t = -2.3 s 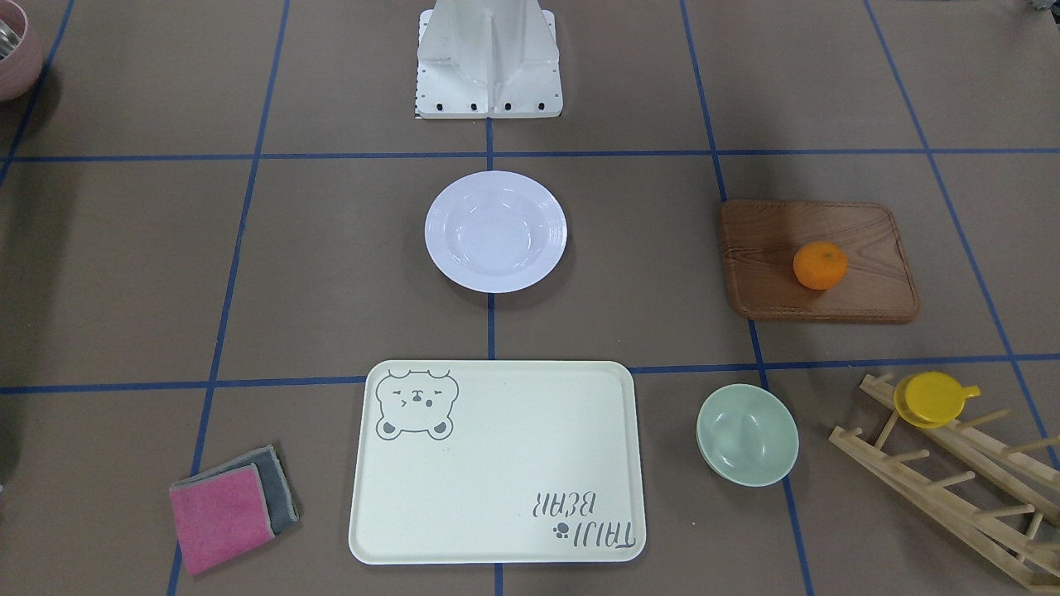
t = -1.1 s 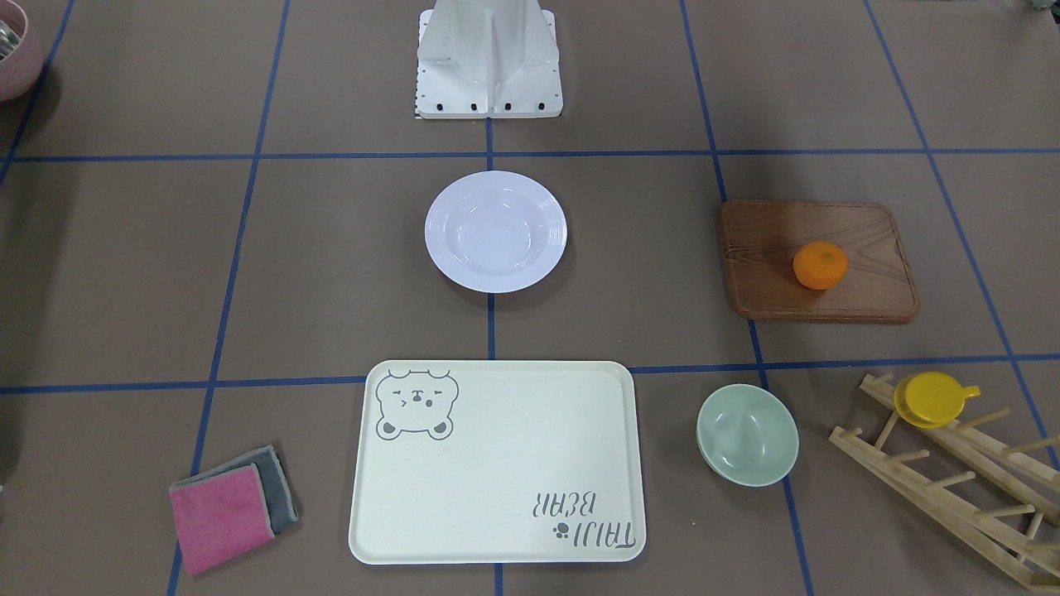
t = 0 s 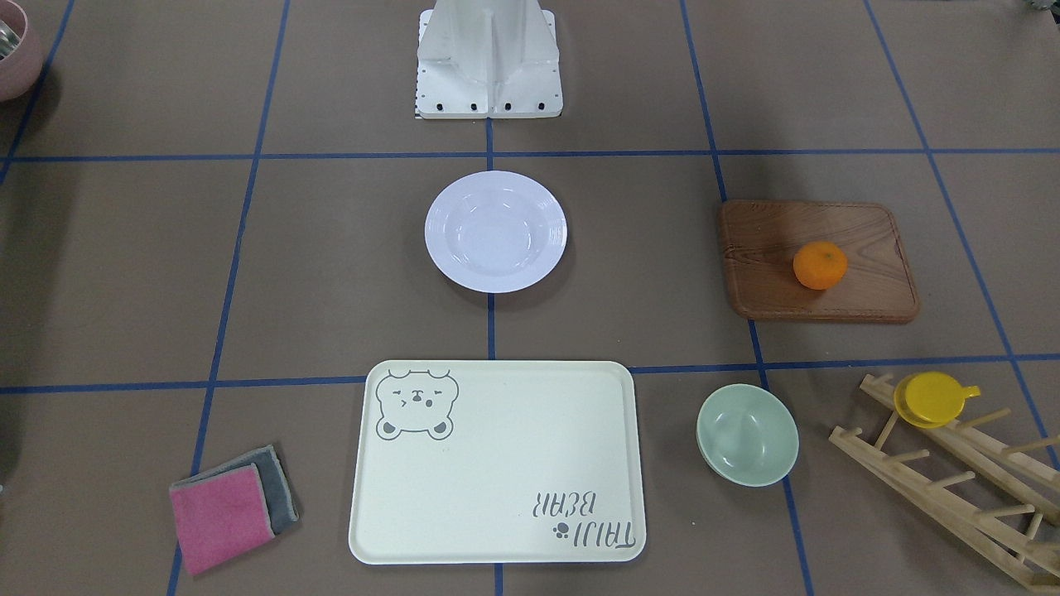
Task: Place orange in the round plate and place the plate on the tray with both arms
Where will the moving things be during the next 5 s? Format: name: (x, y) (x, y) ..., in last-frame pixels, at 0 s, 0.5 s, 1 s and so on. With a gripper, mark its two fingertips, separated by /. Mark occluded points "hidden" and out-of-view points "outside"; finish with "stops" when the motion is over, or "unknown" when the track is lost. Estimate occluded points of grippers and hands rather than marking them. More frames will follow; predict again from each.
orange: (820, 265) (820, 265) (820, 265) (820, 265) (820, 265) (820, 265) (820, 265) (794, 266) (733, 269) (669, 275) (585, 296)
robot's left gripper: outside outside (1058, 252)/(996, 226) (950, 263)/(887, 240) (889, 262)/(830, 243) (858, 262)/(802, 243) (853, 275)/(797, 256) (849, 277)/(801, 262) (800, 267)/(757, 251) (693, 275)/(645, 267) (591, 315)/(541, 312)
robot's right gripper: outside outside outside outside outside outside outside outside outside outside (17, 261)/outside

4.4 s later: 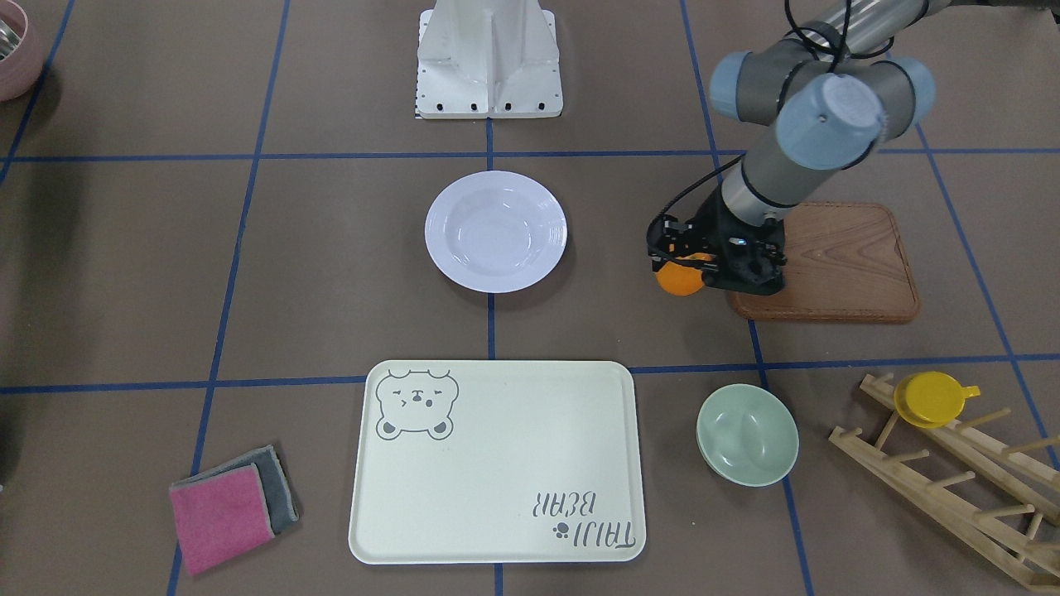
orange: (681, 272) (597, 293) (532, 300) (518, 271) (504, 243) (495, 227) stops
robot's left gripper: (709, 272)/(662, 263) (601, 311)/(551, 308) (551, 288)/(500, 287) (523, 239)/(478, 237) (520, 226)/(476, 224) (525, 220)/(471, 216) (600, 219)/(542, 207) (793, 249)/(730, 228) (949, 276)/(880, 248) (987, 286)/(916, 257) (989, 286)/(917, 257)
robot's right gripper: outside (10, 263)/outside (47, 255)/outside (61, 260)/outside (67, 261)/(7, 301) (76, 263)/(16, 303) (142, 276)/(82, 307) (308, 272)/(257, 289) (439, 206)/(400, 221) (460, 172)/(435, 187) (449, 181)/(435, 192)

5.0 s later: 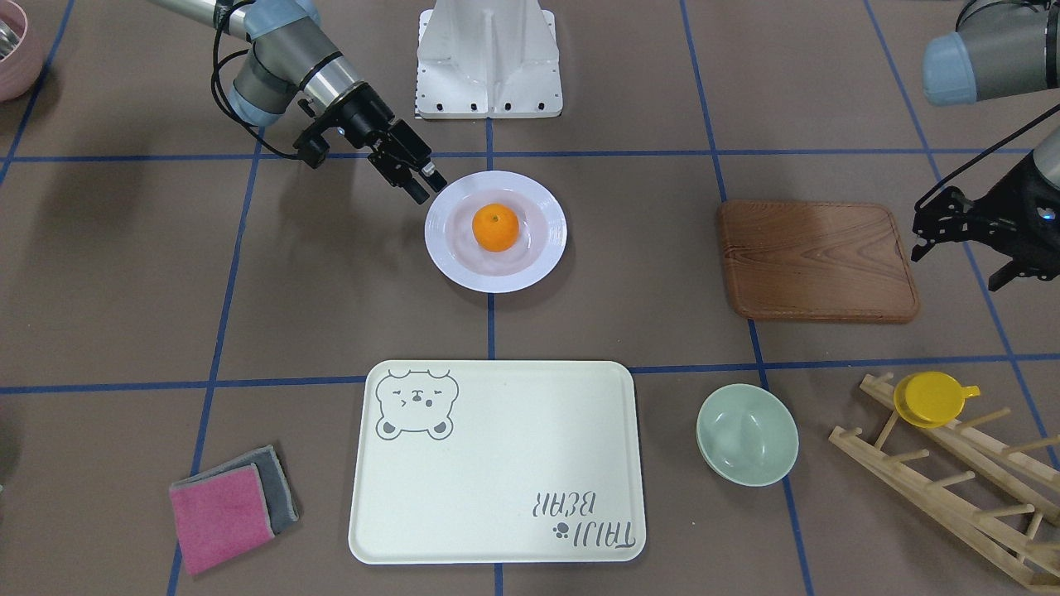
orange: (495, 227) (495, 227) (497, 234) (500, 242) (502, 250) (498, 314) (494, 377) (490, 435) (492, 452) (494, 466) (497, 462)
white round plate: (495, 232) (495, 232) (497, 232) (498, 232) (500, 232) (498, 294) (497, 356) (495, 411) (497, 429) (499, 443) (500, 441)
robot's left gripper: (989, 286)/(917, 257) (987, 285)/(915, 256) (982, 282)/(912, 253) (981, 282)/(911, 253) (980, 282)/(910, 253) (980, 282)/(909, 253) (980, 282)/(909, 253) (979, 282)/(908, 252) (984, 282)/(912, 253) (1000, 286)/(928, 256) outside/(1000, 257)
robot's right gripper: (449, 181)/(435, 192) (440, 191)/(426, 200) (454, 200)/(441, 208) (457, 201)/(449, 206) (454, 201)/(453, 201) (453, 202)/(453, 203) (439, 257)/(439, 258) (451, 357)/(451, 357) (458, 380)/(458, 380) (458, 381)/(458, 380) (456, 373)/(456, 372)

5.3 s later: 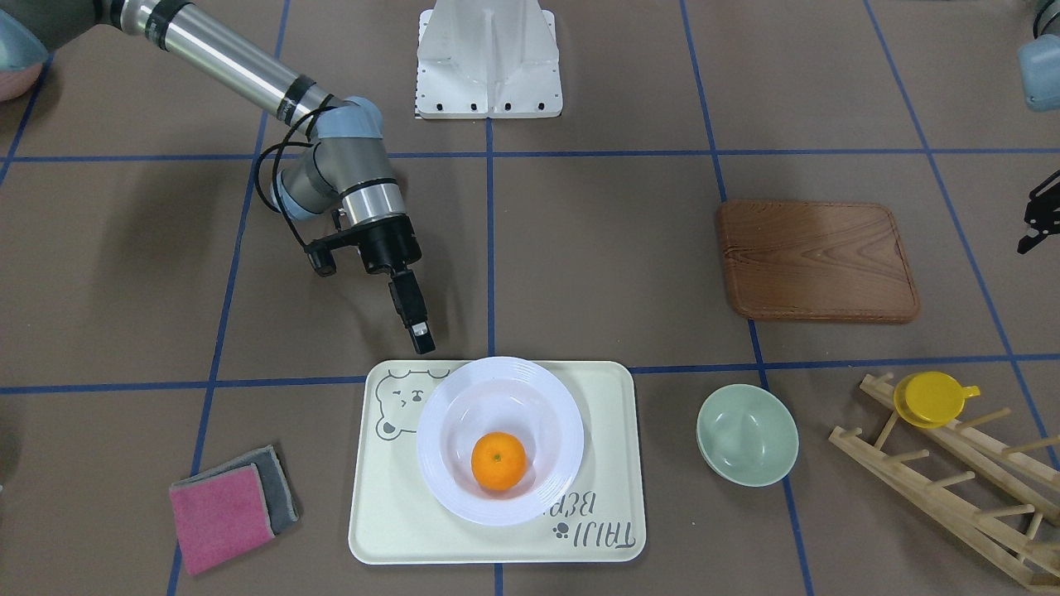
robot's left gripper: outside/(1025, 251) outside/(1031, 245) outside/(1032, 243) outside/(1033, 243) outside/(1037, 240) outside outside stops
robot's right gripper: (435, 344)/(434, 344) (384, 267)/(368, 279) (257, 261)/(216, 287) (74, 265)/(11, 300) outside outside outside outside outside outside outside

